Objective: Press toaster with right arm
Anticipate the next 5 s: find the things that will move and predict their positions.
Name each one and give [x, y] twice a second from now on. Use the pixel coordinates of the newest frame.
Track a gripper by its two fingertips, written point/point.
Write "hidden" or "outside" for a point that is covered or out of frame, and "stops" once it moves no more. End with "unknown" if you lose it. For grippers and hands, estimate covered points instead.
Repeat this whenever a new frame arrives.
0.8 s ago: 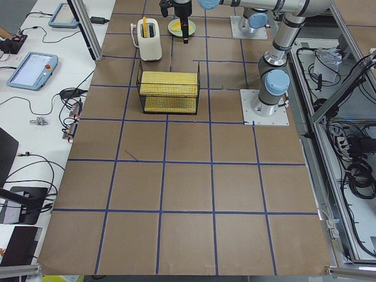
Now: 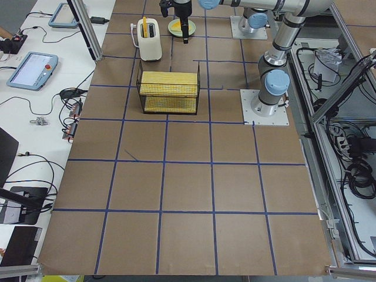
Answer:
left gripper: outside outside outside outside outside [150, 12]/[150, 11] [148, 15]/[148, 14] [147, 18]/[147, 18] [146, 21]/[146, 21] [145, 24]/[145, 24] [144, 24]/[144, 24]

